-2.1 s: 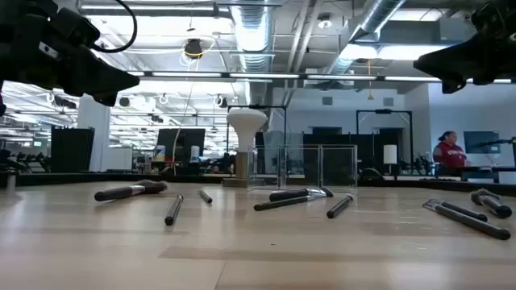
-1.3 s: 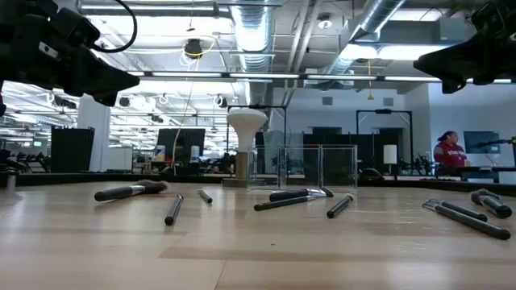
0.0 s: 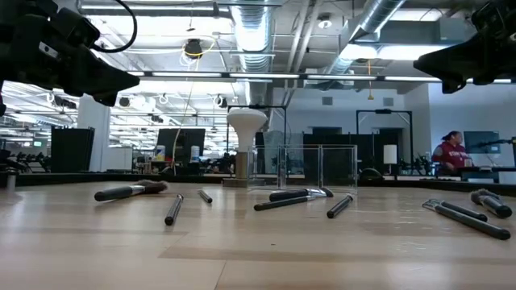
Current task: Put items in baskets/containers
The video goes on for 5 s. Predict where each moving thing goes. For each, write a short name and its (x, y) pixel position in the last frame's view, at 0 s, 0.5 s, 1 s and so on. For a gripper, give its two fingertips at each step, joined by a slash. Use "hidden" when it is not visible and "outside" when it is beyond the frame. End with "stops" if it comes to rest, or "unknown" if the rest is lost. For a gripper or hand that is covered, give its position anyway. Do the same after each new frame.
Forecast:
large fan makeup brush: (133, 190) (133, 190) (133, 190) (133, 190) (133, 190) (133, 190) (133, 190) (131, 190) (131, 189) (134, 188) (144, 167)
robot's left gripper: (137, 83)/(137, 83) (137, 83)/(137, 83) (137, 82)/(137, 82) (138, 77)/(138, 77) (141, 36)/(141, 36) (150, 89)/(146, 83) (164, 138)/(161, 126) (132, 183)/(134, 175) (145, 188)/(149, 186) (155, 165)/(158, 160) (142, 197)/(145, 199)
robot's right gripper: (418, 61)/(415, 64) (418, 61)/(415, 65) (418, 61)/(415, 64) (418, 61)/(415, 65) (418, 61)/(415, 64) (418, 61)/(415, 64) (421, 19)/(417, 25) stops

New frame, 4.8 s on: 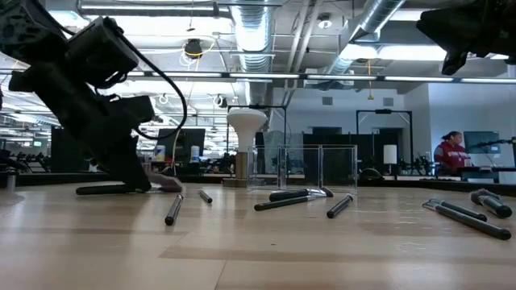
large fan makeup brush: (133, 187) (162, 136) (190, 85) (189, 59) (184, 52) (184, 50) (184, 50) (183, 51) (181, 52) (191, 57) (284, 77)
robot's left gripper: (144, 190)/(147, 190) (154, 191)/(155, 191) (203, 84)/(203, 81) (201, 58)/(198, 53) (195, 49)/(191, 43) (195, 48)/(192, 42) (196, 48)/(192, 42) (196, 49)/(192, 42) (195, 52)/(191, 45) (202, 63)/(196, 49) (206, 70)/(202, 58)
robot's right gripper: (421, 16)/(418, 22) (422, 16)/(418, 22) (408, 2)/(403, 11) (292, 37)/(295, 47) (212, 70)/(217, 69) (238, 64)/(240, 62) (193, 41)/(195, 41) (192, 44)/(193, 44) (193, 44)/(193, 44) (195, 46)/(195, 46) (295, 63)/(295, 63)

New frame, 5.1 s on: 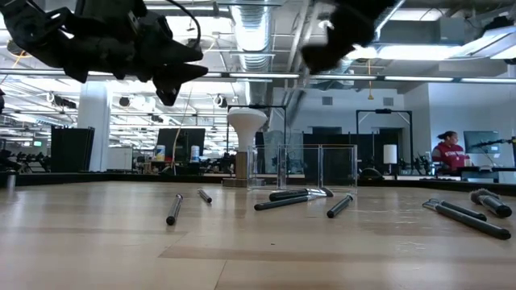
large fan makeup brush: (306, 82) (339, 122) (346, 143) stops
small thin black brush: (205, 196) (205, 196) (205, 196) (206, 195) (207, 194) (210, 193) (212, 193) (211, 193) (198, 188) (198, 177) (204, 173)
robot's left gripper: (207, 71)/(202, 59) (207, 73)/(203, 62) (203, 86)/(198, 76) (199, 126)/(189, 123) (211, 193)/(199, 192) (204, 197)/(203, 197) (197, 203)/(192, 202) (192, 207)/(192, 207) (188, 184)/(188, 184) (190, 175)/(189, 175) (192, 173)/(191, 173)
robot's right gripper: (315, 75)/(315, 75) (349, 114)/(349, 114) (351, 143)/(351, 141) (331, 57)/(331, 62) (323, 36)/(323, 42) (306, 51)/(307, 56) (279, 52)/(280, 58) (234, 123)/(237, 122) (221, 191)/(226, 187) (201, 174)/(206, 171) (203, 173)/(205, 172)

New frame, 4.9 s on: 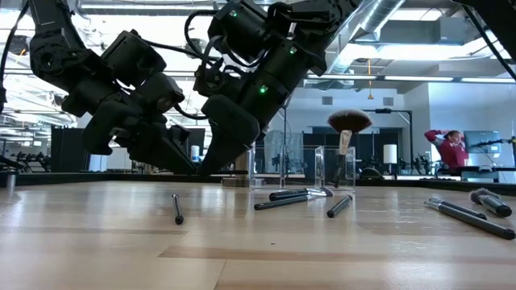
large fan makeup brush: (344, 147) (344, 147) (344, 147) (344, 147) (344, 147) (343, 147) (343, 147) (343, 147) (343, 147) (338, 147) (327, 148)
small thin black brush: (202, 172) (216, 177) (240, 143) (270, 82) (249, 65) (225, 61) (220, 61) (221, 61) (251, 86) (271, 150) (272, 155)
robot's left gripper: (192, 173)/(191, 173) (196, 171)/(194, 172) (203, 87)/(201, 84) (188, 56)/(185, 53) (207, 59)/(205, 55) (215, 48)/(213, 37) (215, 43)/(214, 37) (212, 31)/(212, 30) (249, 61)/(249, 61) (258, 100)/(258, 100) (239, 72)/(240, 69)
robot's right gripper: (202, 173)/(205, 172) (206, 175)/(207, 175) (246, 128)/(246, 128) (280, 67)/(280, 67) (238, 55)/(238, 55) (226, 62)/(226, 63) (217, 61)/(217, 62) (220, 53)/(222, 60) (291, 36)/(291, 45) (290, 57)/(288, 64) (290, 33)/(288, 43)

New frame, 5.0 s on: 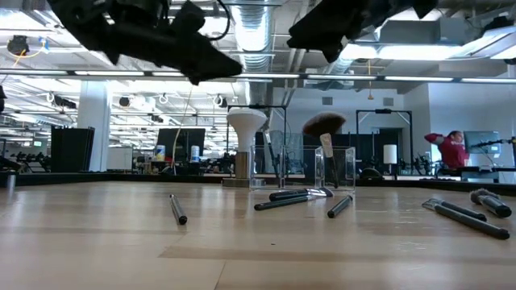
slim black makeup brush: (178, 209) (179, 209) (226, 206) (237, 204) (235, 181) (231, 149) (233, 154) (235, 159) (238, 164) (254, 129) (273, 60)
black brush with silver ferrule: (290, 201) (290, 201) (294, 201) (302, 200) (308, 199) stops
robot's left gripper: (239, 72)/(240, 69) (183, 129)/(170, 126) (189, 200)/(174, 199) (180, 216)/(175, 216) (185, 176)/(184, 176) (179, 143)/(179, 143) (185, 148)/(185, 148) (186, 147)/(186, 147) (189, 146)/(186, 146) (206, 83)/(204, 82) (190, 30)/(189, 28)
robot's right gripper: (290, 33)/(288, 43) (291, 26)/(287, 36) (283, 10)/(280, 21) (283, 11)/(280, 22) (238, 64)/(239, 77) (196, 133)/(205, 143) (189, 161)/(199, 167) (192, 162)/(196, 165) (193, 164)/(194, 164) (222, 161)/(222, 161) (243, 15)/(243, 15)

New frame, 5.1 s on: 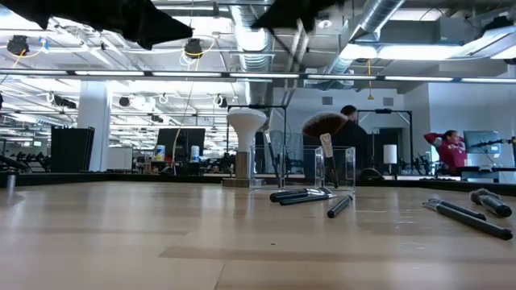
large fan makeup brush: (327, 148) (327, 148) (327, 148) (327, 148) (327, 148) (327, 148) (326, 148) (321, 149) (317, 150) stops
small thin black brush: (272, 155) (272, 155) (272, 155) (272, 155) (269, 157) (266, 159) (263, 160) (259, 161) (254, 161) stops
slim black makeup brush: (278, 40) (276, 120) (293, 133) (297, 149) (297, 162) (296, 162) (295, 162) (291, 162) (287, 163) stops
thick black makeup brush: (301, 194) (301, 194) (301, 194) (301, 194) (301, 194) (301, 194) (298, 194) (290, 193) (282, 191) stops
clear acrylic organizer: (302, 168) (302, 168) (302, 168) (302, 168) (302, 168) (302, 168) (301, 168) (296, 168) (291, 168) stops
robot's left gripper: (191, 35)/(190, 33) (193, 39)/(192, 38) (190, 48)/(190, 47) (190, 49)/(189, 47) (191, 47)/(190, 45) (198, 72)/(197, 69) (219, 85)/(218, 82) (218, 72)/(217, 69) (218, 72)/(217, 69) (215, 66)/(213, 62) (211, 72)/(208, 68)
robot's right gripper: (253, 32)/(253, 32) (255, 111)/(255, 111) (269, 125)/(269, 125) (269, 128)/(270, 129) (266, 110)/(269, 112) (298, 83)/(298, 86) (304, 154)/(304, 155) (309, 200)/(306, 196) (299, 191)/(299, 190) stops

